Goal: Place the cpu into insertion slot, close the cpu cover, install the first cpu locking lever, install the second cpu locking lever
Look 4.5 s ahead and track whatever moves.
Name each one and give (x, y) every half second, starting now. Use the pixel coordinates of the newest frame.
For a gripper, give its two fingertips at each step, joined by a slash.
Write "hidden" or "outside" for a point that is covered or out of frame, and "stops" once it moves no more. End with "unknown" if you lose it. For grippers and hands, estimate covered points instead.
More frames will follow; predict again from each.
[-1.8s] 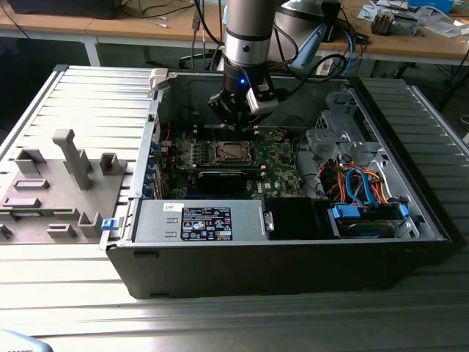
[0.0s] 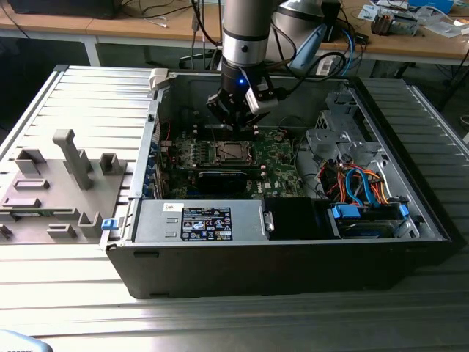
gripper: (236, 139)/(236, 139) (233, 139)/(233, 139) (231, 139)/(230, 139) (229, 139)/(229, 139) (227, 139)/(227, 139) stops

